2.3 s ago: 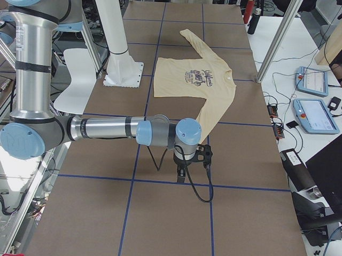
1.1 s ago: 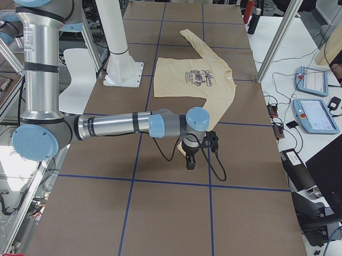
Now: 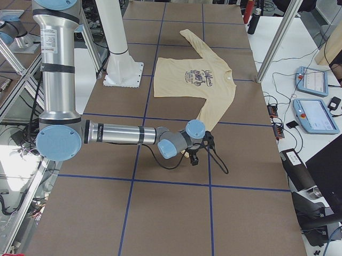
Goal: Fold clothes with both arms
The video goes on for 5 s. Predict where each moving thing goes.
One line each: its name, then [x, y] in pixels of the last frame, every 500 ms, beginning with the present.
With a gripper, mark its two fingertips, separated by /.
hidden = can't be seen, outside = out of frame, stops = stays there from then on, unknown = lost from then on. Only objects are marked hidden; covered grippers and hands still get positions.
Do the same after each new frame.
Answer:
yellow long-sleeved printed shirt: [199, 84] [199, 84] [199, 84] [199, 84] [199, 84] [199, 84] [199, 83] [199, 81] [198, 78] [197, 75] [197, 75]
robot's right gripper: [188, 147]/[192, 162] [188, 146]/[193, 160] [187, 146]/[191, 159] [185, 149]/[189, 159] [186, 151]/[188, 156] [188, 149]/[188, 149] [191, 125]/[191, 125] [206, 92]/[206, 92] [222, 58]/[222, 58] [220, 42]/[220, 42] [218, 47]/[218, 47]

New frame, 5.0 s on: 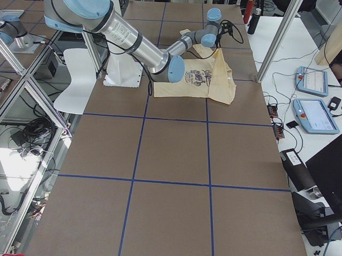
robot's left gripper: [207, 0]/[205, 4] [208, 1]/[206, 4] [210, 1]/[208, 4] [206, 10]/[206, 13] [197, 17]/[197, 20] [191, 23]/[192, 28] [189, 24]/[189, 29] [186, 27]/[187, 32] [185, 29]/[186, 33] stops
robot's right gripper: [218, 47]/[218, 47] [218, 43]/[219, 49] [218, 39]/[218, 50] [214, 51]/[214, 61] [207, 68]/[209, 78] [201, 81]/[204, 91] stops

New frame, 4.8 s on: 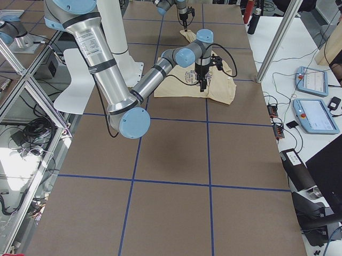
robot's left gripper: [186, 31]/[186, 31] [185, 31]/[185, 31] [190, 29]/[190, 29] [203, 30]/[203, 30] [210, 33]/[210, 33] [214, 52]/[214, 52] [212, 65]/[212, 65] [209, 74]/[209, 74] [210, 77]/[210, 77] [209, 77]/[211, 77] [208, 73]/[213, 73]
robot's right gripper: [199, 81]/[202, 91] [198, 82]/[201, 93] [197, 86]/[199, 97] [193, 91]/[195, 102] [191, 94]/[194, 105] stops

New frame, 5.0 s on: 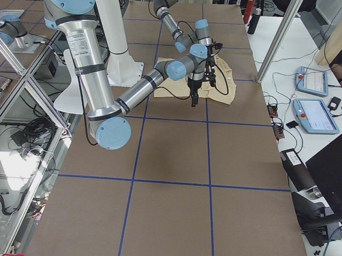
robot's left gripper: [208, 73]/[213, 73] [203, 58]/[207, 59] [193, 43]/[196, 45] [188, 39]/[189, 41] [184, 40]/[186, 44] stops
robot's right gripper: [191, 95]/[193, 106] [189, 91]/[191, 102] [182, 84]/[182, 96] [173, 83]/[171, 95] [164, 83]/[161, 94] [156, 84]/[153, 94] [157, 85]/[154, 94] [157, 88]/[154, 97] [158, 90]/[156, 98] [158, 91]/[156, 99] [157, 93]/[156, 98]

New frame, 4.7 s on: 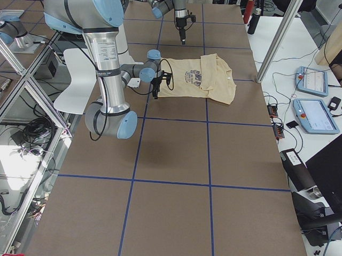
robot's left gripper: [182, 42]/[184, 45] [182, 42]/[183, 45] [182, 41]/[183, 44] [181, 42]/[183, 45] [171, 48]/[173, 53] [159, 54]/[161, 60] [158, 57]/[160, 62] [160, 57]/[161, 61] [159, 58]/[161, 61] [159, 59]/[160, 61] [159, 58]/[159, 58]
robot's right gripper: [158, 91]/[156, 99] [157, 94]/[156, 98] [157, 95]/[156, 96] [157, 92]/[157, 92] [157, 88]/[157, 89] stops

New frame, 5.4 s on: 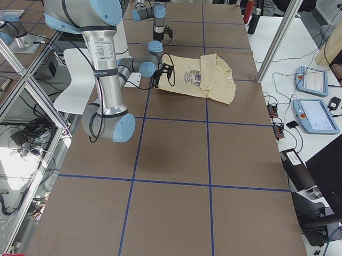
yellow long-sleeved printed shirt: [196, 77] [188, 77] [190, 78] [195, 78] [199, 79] [202, 79] stops
robot's left gripper: [158, 54]/[158, 54] [149, 52]/[149, 52] [152, 50]/[152, 50] [174, 43]/[174, 43] [196, 38]/[196, 39] [206, 48]/[206, 48] [210, 54]/[210, 54] [213, 57]/[213, 57] [213, 56]/[213, 56] stops
robot's right gripper: [156, 88]/[156, 88] [144, 87]/[144, 87] [150, 84]/[150, 84] [174, 79]/[174, 79] [196, 77]/[196, 77] [212, 85]/[212, 85] [217, 89]/[217, 89] [218, 90]/[218, 90] stops

